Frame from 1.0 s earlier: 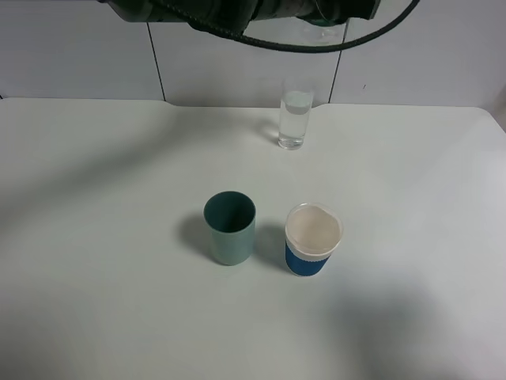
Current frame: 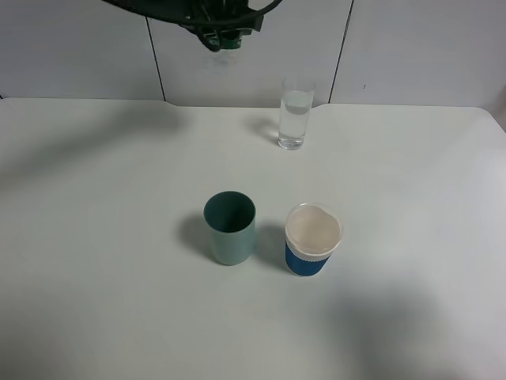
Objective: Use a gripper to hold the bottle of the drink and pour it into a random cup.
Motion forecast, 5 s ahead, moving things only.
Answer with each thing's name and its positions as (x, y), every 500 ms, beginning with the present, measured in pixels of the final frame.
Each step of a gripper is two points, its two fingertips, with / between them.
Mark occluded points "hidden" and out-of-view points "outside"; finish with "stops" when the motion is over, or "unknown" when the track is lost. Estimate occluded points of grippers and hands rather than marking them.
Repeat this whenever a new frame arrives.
clear plastic bottle with green label: (223, 19) (160, 51) (139, 79) (167, 121) (174, 145) (174, 148) stops
black robot gripper: (260, 21)/(218, 16) (189, 57)/(151, 49) (172, 95)/(133, 85) (191, 136)/(161, 127) (199, 158)/(168, 148) (201, 160)/(167, 150) (202, 161)/(157, 148) (177, 153)/(126, 141) (111, 131)/(49, 123) (74, 78)/(18, 68) outside

